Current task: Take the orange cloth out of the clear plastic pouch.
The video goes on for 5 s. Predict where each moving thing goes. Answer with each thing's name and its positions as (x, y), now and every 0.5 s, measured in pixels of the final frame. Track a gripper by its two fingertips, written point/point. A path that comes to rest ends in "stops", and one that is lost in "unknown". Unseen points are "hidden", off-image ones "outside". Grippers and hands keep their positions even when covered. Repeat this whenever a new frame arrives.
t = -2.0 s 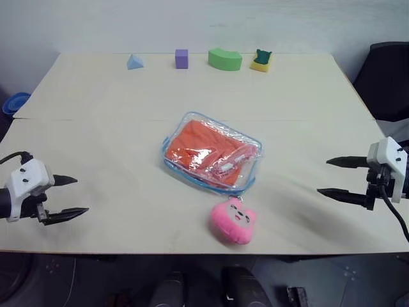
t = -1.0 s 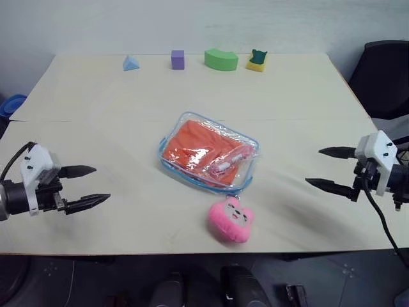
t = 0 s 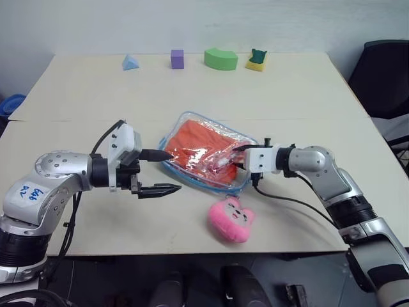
pink cable in clear wrapper: (229, 161) (282, 149) (330, 164) (336, 182) (340, 183) (343, 184) hidden hidden hidden (343, 184) (343, 184)
left gripper: (174, 157)/(181, 187) (188, 154)/(194, 185) (194, 150)/(195, 182) (170, 143)/(171, 173) (170, 148)/(171, 165) (171, 158)/(171, 161) (180, 182)/(179, 185) (184, 181)/(182, 192) (206, 182)/(201, 206) (230, 207)/(220, 223) (222, 211)/(219, 214)
right gripper: (232, 150)/(233, 164) (283, 145)/(284, 151) (331, 153)/(326, 164) (335, 148)/(316, 176) (298, 156)/(289, 190) (268, 162)/(267, 201) (270, 177)/(267, 212) (271, 176)/(268, 210) (270, 175)/(269, 208) (259, 168)/(258, 200) (251, 163)/(252, 187)

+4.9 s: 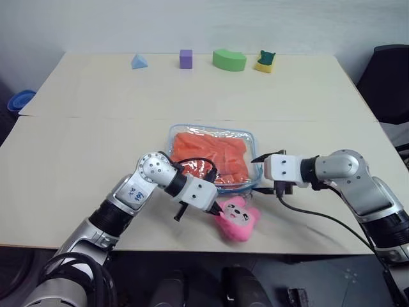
clear plastic pouch with blue trim: (214, 159) (213, 157) (212, 156) (213, 156) (213, 156) (220, 154) (224, 154) (224, 155) (224, 155) (227, 154) (233, 154)
orange cloth: (209, 159) (208, 157) (208, 156) (209, 156) (209, 156) (215, 154) (219, 155) (219, 155) (219, 155) (223, 154) (228, 155)
pink plush keychain: (236, 219) (230, 211) (227, 208) (226, 208) (225, 207) (183, 198) (132, 185) (142, 185) (146, 185) (147, 183) (155, 181)
left gripper: (223, 212)/(220, 215) (216, 207)/(214, 210) (213, 205)/(211, 209) (211, 205)/(209, 209) (208, 204)/(207, 208) (165, 194)/(164, 199) (111, 176)/(112, 183) (112, 147)/(120, 168) (171, 160)/(169, 187) (202, 169)/(198, 180) (213, 158)/(214, 163)
right gripper: (251, 162)/(252, 189) (251, 170)/(252, 180) (252, 173)/(253, 177) (255, 173)/(256, 177) (257, 173)/(258, 177) (265, 171)/(266, 174) (270, 170)/(271, 177) (265, 162)/(264, 189) (255, 167)/(251, 203) (255, 174)/(246, 208) (248, 184)/(243, 205)

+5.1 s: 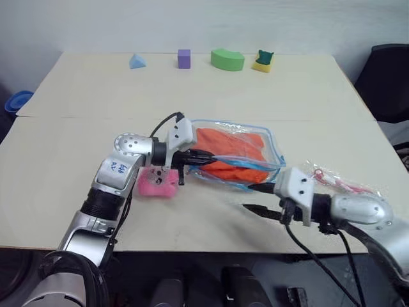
clear plastic pouch with blue trim: (234, 154) (234, 155) (233, 157) (230, 155) (232, 155) (242, 156) (259, 162) (258, 153) (224, 152) (213, 162) (217, 161)
orange cloth: (229, 155) (229, 157) (227, 158) (224, 157) (227, 158) (237, 174) (237, 207) (235, 198) (280, 225) (305, 167) (300, 166)
pink plush keychain: (157, 181) (162, 184) (160, 184) (159, 184) (160, 184) (164, 183) (171, 181) (181, 174) (178, 186) (173, 214) (176, 214)
pink cable in clear wrapper: (343, 184) (343, 184) (343, 184) (340, 183) (341, 183) (344, 185) (344, 185) (344, 185) (342, 184) (364, 184) (364, 184)
left gripper: (215, 155)/(217, 160) (217, 160)/(219, 165) (216, 162)/(219, 167) (216, 162)/(219, 167) (215, 160)/(217, 164) (215, 152)/(217, 156) (226, 150)/(228, 153) (247, 153)/(248, 157) (196, 149)/(197, 152) (193, 183)/(195, 187) (191, 173)/(196, 194)
right gripper: (247, 186)/(242, 205) (231, 170)/(228, 184) (227, 161)/(225, 180) (224, 150)/(219, 171) (224, 167)/(223, 171) (239, 188)/(240, 191) (247, 221)/(249, 223) (238, 210)/(239, 213) (289, 238)/(290, 240) (307, 180)/(306, 184) (310, 171)/(293, 193)

